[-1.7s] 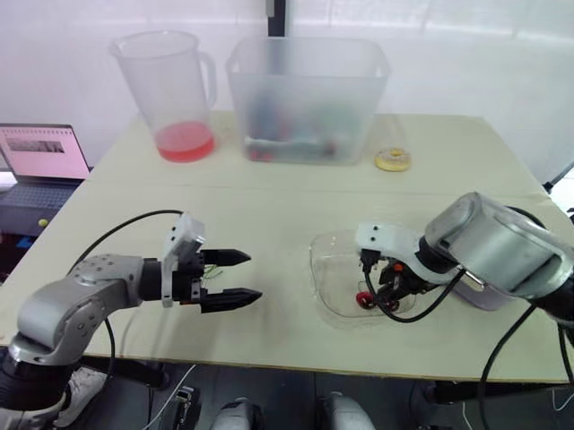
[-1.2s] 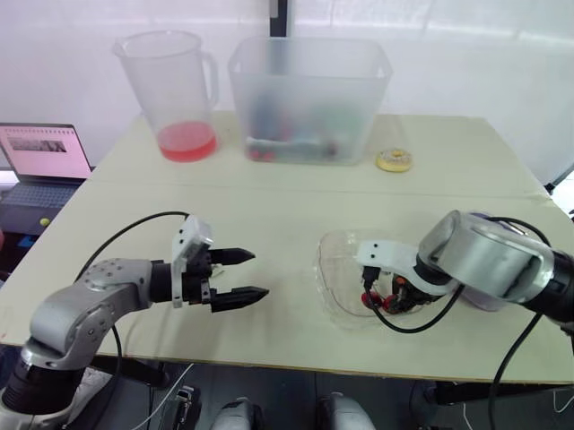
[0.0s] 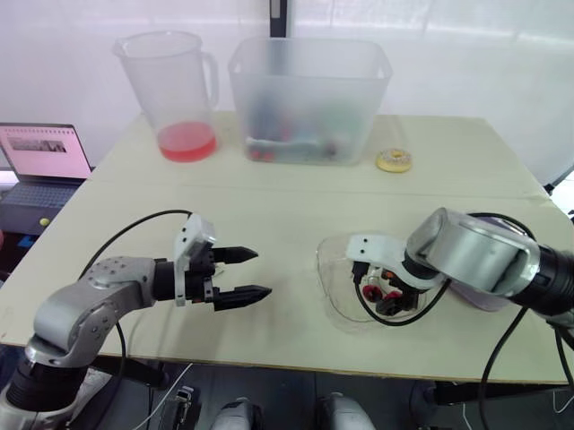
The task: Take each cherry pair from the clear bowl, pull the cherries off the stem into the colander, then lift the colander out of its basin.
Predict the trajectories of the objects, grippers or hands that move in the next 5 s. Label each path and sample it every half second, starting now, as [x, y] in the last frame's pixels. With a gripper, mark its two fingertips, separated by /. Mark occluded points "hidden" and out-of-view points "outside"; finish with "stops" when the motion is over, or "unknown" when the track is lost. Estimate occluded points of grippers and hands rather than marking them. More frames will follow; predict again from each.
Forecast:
red cherry: [394, 298] [397, 297] [389, 296] [379, 296] [375, 293] [377, 293] [382, 262] [364, 206] [341, 179] [334, 182] [330, 189]
red cherry: [372, 293] [376, 292] [368, 290] [358, 287] [356, 284] [359, 283] [358, 254] [340, 202] [320, 182] [313, 187] [309, 192]
green forked cherry stem: [378, 279] [383, 279] [378, 277] [372, 276] [371, 274] [373, 273] [369, 240] [349, 183] [326, 162] [317, 167] [311, 173]
left gripper: [259, 254]/[273, 290] [261, 258]/[274, 293] [262, 256]/[275, 292] [264, 254]/[276, 290] [266, 246]/[279, 282] [266, 245]/[278, 282] [271, 219]/[284, 249] [286, 168]/[304, 183] [311, 150]/[329, 156] [324, 156]/[335, 160] [325, 162]/[327, 165]
right gripper: [393, 285]/[377, 311] [396, 286]/[383, 310] [381, 280]/[368, 300] [362, 272]/[350, 288] [376, 272]/[367, 297] [381, 281]/[371, 301] [382, 251]/[375, 270] [359, 195]/[356, 214] [336, 168]/[336, 187] [329, 171]/[329, 192] [341, 173]/[335, 199]

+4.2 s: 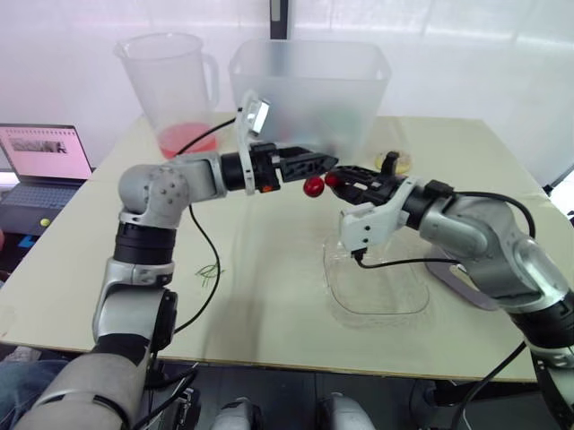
red cherry: [335, 180] [333, 184] [328, 194] [330, 206] [336, 212] [337, 214] [347, 223] [356, 227] [425, 233] [494, 235] [491, 263]
red cherry: [314, 186] [312, 188] [305, 196] [304, 207] [308, 212] [309, 214] [316, 221] [324, 226] [325, 213] stops
green forked cherry stem: [319, 166] [316, 168] [308, 177] [307, 187] [312, 192] [315, 195] [322, 200] [329, 205] [330, 194] stops
left gripper: [321, 155]/[339, 160] [326, 157]/[332, 160] [322, 166]/[325, 170] [324, 178]/[327, 182] [331, 186]/[334, 189] [334, 189]/[335, 192] [338, 194]/[340, 197] [343, 200]/[344, 202] [338, 186]/[341, 188] stops
right gripper: [330, 168]/[331, 188] [328, 172]/[328, 194] [354, 173]/[343, 203] [354, 185]/[337, 222] [335, 200]/[320, 230] [336, 205]/[320, 222] [345, 215]/[330, 231] [353, 219]/[339, 234] [422, 225]/[407, 237] [493, 225]/[479, 234] [450, 234]/[438, 248]

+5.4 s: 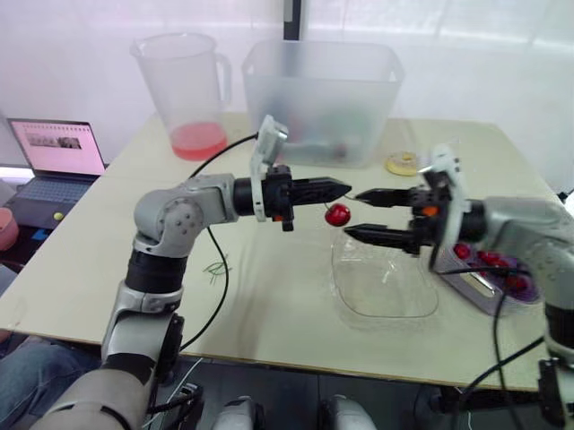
red cherry: [337, 215] [337, 213] [336, 214] [344, 219] [350, 224] [357, 230] [395, 225] [439, 209] [458, 225] [478, 242] [491, 250]
green forked cherry stem: [340, 194] [339, 194] [339, 195] [342, 198] [345, 200] [347, 196] [345, 182] [328, 190] [292, 208] [257, 225] [214, 259]
purple colander: [497, 266] [495, 265] [495, 265] [495, 265] [495, 265] [495, 265] [495, 265] [496, 265] [491, 263] [486, 261] [497, 266]
red cherry: [461, 251] hidden hidden hidden hidden hidden [459, 250] [459, 250] [454, 248] [450, 246] [460, 250]
red cherry: [515, 283] hidden hidden hidden hidden hidden hidden [513, 283] [509, 279] [504, 276] [515, 282]
red cherry: [478, 271] hidden [477, 271] hidden hidden hidden hidden [477, 270] [471, 267] [465, 264] [478, 270]
left gripper: [350, 185]/[352, 188] [348, 186]/[351, 188] [347, 187]/[349, 190] [348, 189]/[349, 192] [348, 191]/[350, 194] [348, 190]/[349, 193] [342, 175]/[344, 178] [324, 183]/[326, 186] [289, 201]/[292, 204] [254, 220]/[257, 222] [212, 253]/[215, 256]
right gripper: [353, 197]/[343, 229] [330, 200]/[313, 225] [330, 208]/[316, 223] [335, 213]/[323, 228] [340, 218]/[330, 232] [347, 224]/[336, 237] [387, 220]/[374, 232] [422, 186]/[408, 202] [423, 162]/[409, 188] [424, 137]/[411, 175] [351, 177]/[349, 224]

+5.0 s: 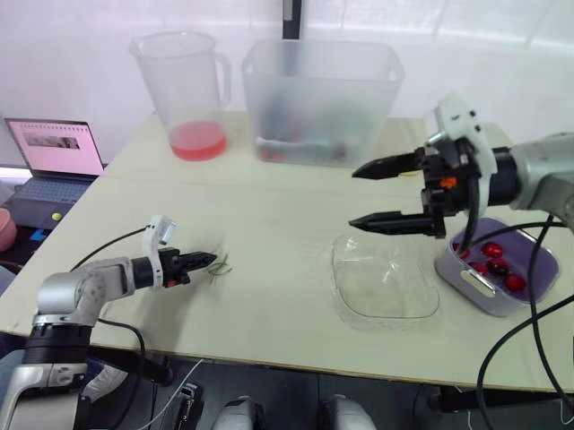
red cherry: [498, 266] [496, 265] [496, 265] [480, 257] [470, 252] hidden hidden hidden hidden hidden hidden
red cherry: [491, 250] [491, 249] [491, 249] [474, 241] [464, 236] hidden hidden hidden hidden [491, 206] [506, 211]
green forked cherry stem: [214, 259] [209, 254] [209, 254] [197, 259] stops
clear square bowl: [386, 282] [384, 281] [384, 281] [370, 278] stops
purple colander: [497, 266] [495, 265] [495, 265] [479, 256] [470, 251] [472, 253] [473, 254] [475, 253] [482, 243] [492, 223] [502, 223]
red cherry: [460, 250] [459, 249] [459, 249] [443, 243] [434, 239] [436, 240] [437, 241] [439, 240] [446, 230] [460, 209] [477, 202]
red cherry: [515, 282] [513, 281] [513, 281] [496, 272] [486, 266] hidden hidden hidden hidden hidden hidden
red cherry: [478, 270] [483, 273] [486, 276] [472, 270] [464, 266] [466, 267] hidden hidden hidden [492, 224] hidden
left gripper: [215, 255]/[217, 258] [168, 220]/[190, 228] [137, 171]/[160, 200] [167, 199]/[187, 227] [196, 221]/[212, 251] [223, 235]/[237, 271] [234, 239]/[248, 276] [233, 235]/[248, 271] [233, 230]/[248, 266] [236, 226]/[249, 262] [241, 226]/[252, 262]
right gripper: [351, 176]/[348, 223] [362, 190]/[359, 235] [514, 169]/[486, 192] [542, 219]/[512, 237] [534, 251]/[506, 268] [471, 257]/[449, 278] [448, 260]/[433, 278] [451, 264]/[443, 274] [460, 258]/[452, 267] [472, 240]/[463, 247] [480, 235]/[472, 240]

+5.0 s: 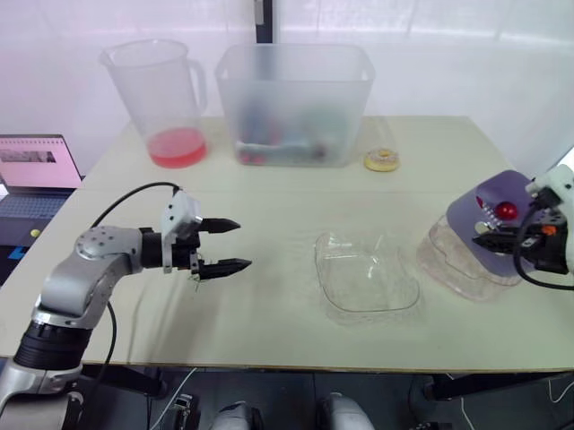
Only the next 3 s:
red cherry: [506, 211] hidden hidden hidden hidden hidden [389, 194]
purple colander: [502, 223] [496, 224] [491, 217] [450, 193] [389, 195] [370, 197] [377, 199]
red cherry: [477, 202] [490, 224] hidden [485, 202] hidden hidden [379, 211]
left gripper: [241, 226]/[252, 262] [243, 220]/[255, 256] [240, 218]/[254, 252] [229, 218]/[247, 250] [211, 231]/[235, 262] [204, 222]/[231, 252] [205, 203]/[231, 231]
right gripper: [480, 235]/[472, 240] [474, 233]/[465, 238] [470, 230]/[462, 235] [438, 213]/[430, 219] [386, 213]/[380, 219] [417, 172]/[405, 191] [484, 118]/[464, 153]

